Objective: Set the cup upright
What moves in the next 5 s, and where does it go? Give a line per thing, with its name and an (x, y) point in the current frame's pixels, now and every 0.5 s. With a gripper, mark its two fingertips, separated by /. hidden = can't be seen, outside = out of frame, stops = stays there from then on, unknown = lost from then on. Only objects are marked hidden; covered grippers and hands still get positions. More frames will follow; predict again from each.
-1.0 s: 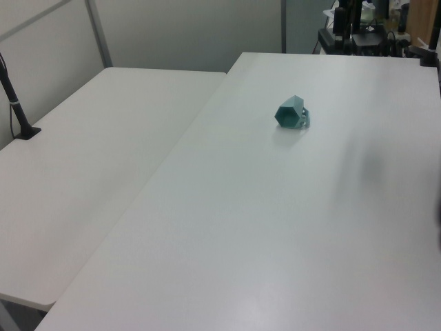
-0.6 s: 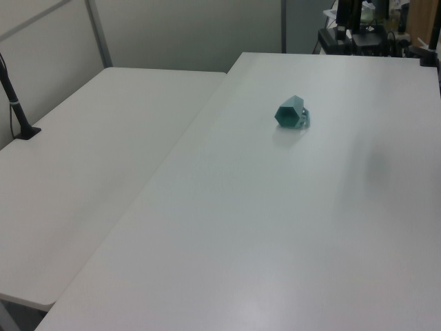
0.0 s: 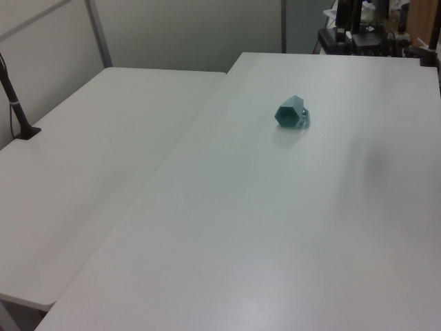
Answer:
gripper: (346, 30)/(340, 40) (313, 50)/(303, 65) (301, 56)/(290, 80) (288, 70)/(282, 99) (282, 87)/(281, 116) (288, 88)/(283, 116) (290, 95)/(286, 122) (293, 93)/(289, 120) (294, 91)/(290, 116) (291, 96)/(289, 114) (289, 101)/(288, 104)

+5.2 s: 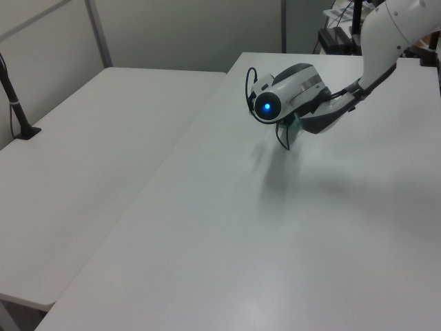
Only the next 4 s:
teal hexagonal cup: (291, 113) (285, 101) (292, 85) (303, 97) (302, 119) (299, 140) stops
gripper: (289, 101)/(288, 104) (287, 92)/(287, 95) (298, 73)/(296, 76) (315, 78)/(314, 79) (307, 110)/(305, 111) (306, 131)/(304, 132) (306, 132)/(302, 136) (321, 112)/(306, 127) (318, 81)/(301, 94)

